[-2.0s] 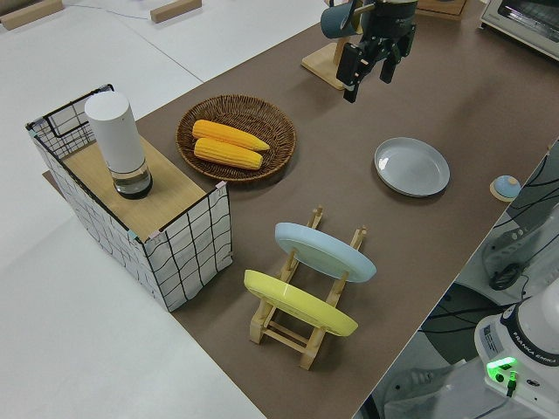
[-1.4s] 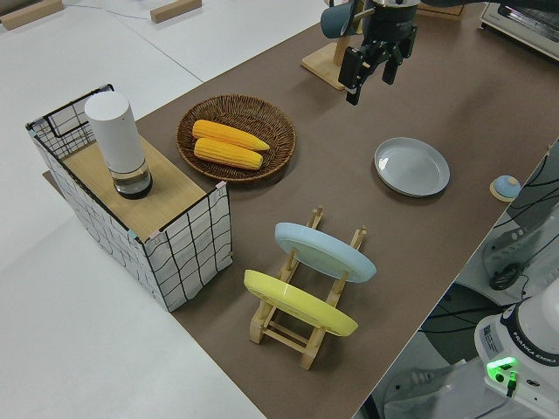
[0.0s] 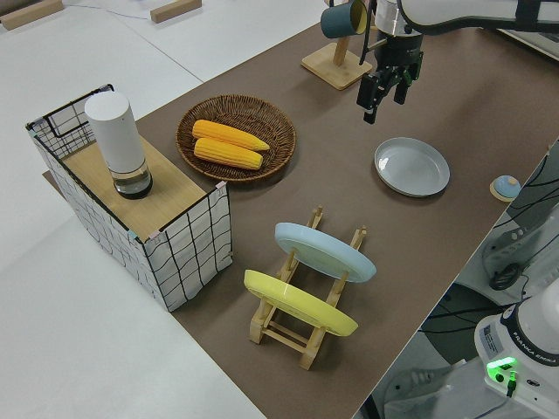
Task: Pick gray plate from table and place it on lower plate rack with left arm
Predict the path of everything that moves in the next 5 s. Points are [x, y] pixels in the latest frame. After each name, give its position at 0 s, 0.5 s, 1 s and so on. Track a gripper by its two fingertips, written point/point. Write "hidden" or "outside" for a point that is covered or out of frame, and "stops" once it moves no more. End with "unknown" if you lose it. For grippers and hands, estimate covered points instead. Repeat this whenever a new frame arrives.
gray plate: [412, 167] [412, 167] [412, 167] [412, 167] [412, 167] [413, 166] [414, 164] [414, 162] [412, 160] [411, 158] [420, 139]
robot's left gripper: [397, 103]/[369, 121] [399, 120]/[373, 137] [398, 149]/[374, 167] [399, 168]/[376, 186] [403, 168]/[381, 185] [404, 168]/[383, 185] [398, 175]/[386, 185] [392, 178]/[390, 180] [391, 178]/[391, 178] [390, 172]/[390, 172] [403, 151]/[403, 151]

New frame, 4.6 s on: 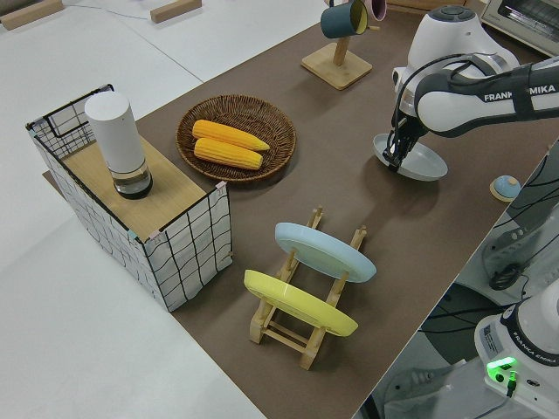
gray plate: [411, 157] [422, 135] [433, 113] [423, 124] [413, 140] [403, 158] [389, 173] [374, 187] [359, 201] [350, 209] [344, 214]
robot's left gripper: [392, 170]/[392, 170] [406, 145]/[406, 145] [415, 125]/[414, 125] [407, 126]/[407, 126] [405, 139]/[405, 140] [406, 142]/[406, 142] [395, 157]/[395, 157] [389, 170]/[389, 170] [361, 186]/[361, 186] [351, 194]/[351, 194] [350, 193]/[352, 189]

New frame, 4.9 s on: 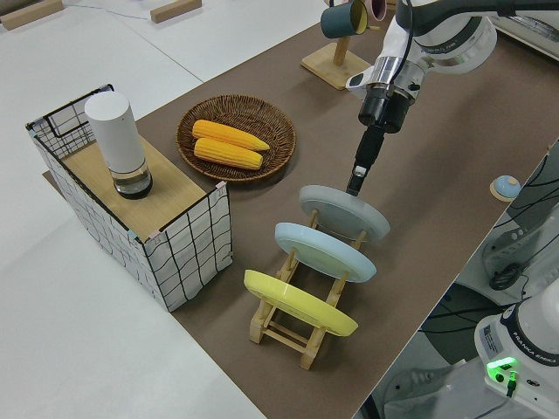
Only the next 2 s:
robot's left gripper: [350, 194]/[351, 190] [351, 183]/[353, 175] [385, 110]/[378, 113] [422, 58]/[402, 74] [422, 32]/[393, 49]

